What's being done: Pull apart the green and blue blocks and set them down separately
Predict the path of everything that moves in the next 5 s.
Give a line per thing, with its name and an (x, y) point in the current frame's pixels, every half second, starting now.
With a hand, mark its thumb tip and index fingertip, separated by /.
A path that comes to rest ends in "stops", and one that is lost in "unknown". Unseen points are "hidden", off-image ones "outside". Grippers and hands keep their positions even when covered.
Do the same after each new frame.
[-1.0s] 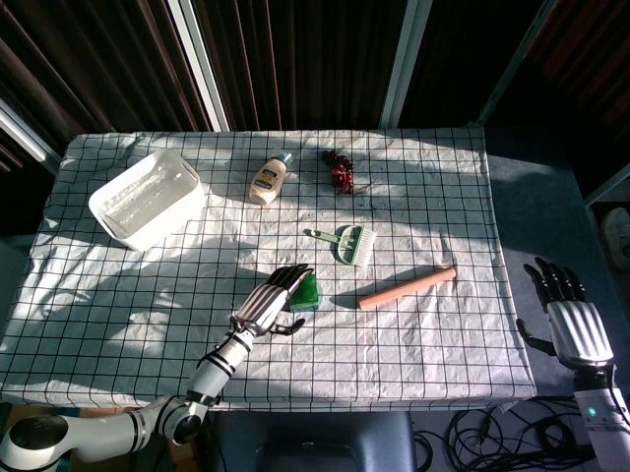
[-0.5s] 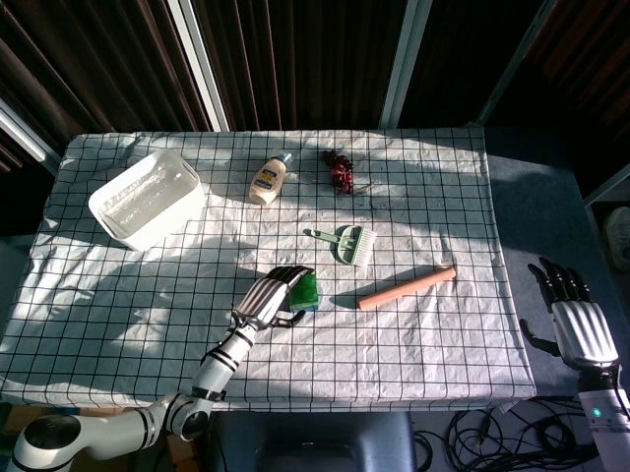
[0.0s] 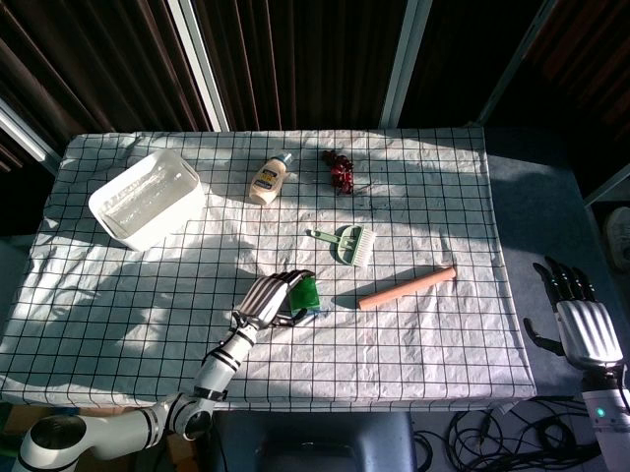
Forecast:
green block: (304, 294) (289, 282) (289, 299) (293, 304) (296, 304) (297, 305) (291, 300) (266, 286) (211, 275) (215, 291) (217, 292)
blue block: (305, 298) (295, 287) (301, 303) (306, 309) (309, 310) (311, 312) (320, 306) (351, 289) (404, 261) (391, 258) (382, 234)
left robot hand: (306, 309)/(315, 274) (292, 300)/(296, 260) (285, 319)/(292, 274) (285, 325)/(293, 279) (288, 326)/(296, 279) (289, 327)/(298, 280) (283, 322)/(292, 275) (258, 308)/(266, 262) (210, 291)/(210, 254) (212, 306)/(209, 267) (173, 318)/(165, 265)
right robot hand: (526, 319)/(534, 263) (519, 319)/(526, 263) (431, 324)/(421, 264) (365, 327)/(344, 264) (330, 331)/(307, 270) (317, 331)/(303, 281) (326, 325)/(314, 279) (358, 307)/(344, 268) (408, 279)/(400, 240) (406, 285)/(396, 235) (452, 302)/(448, 245)

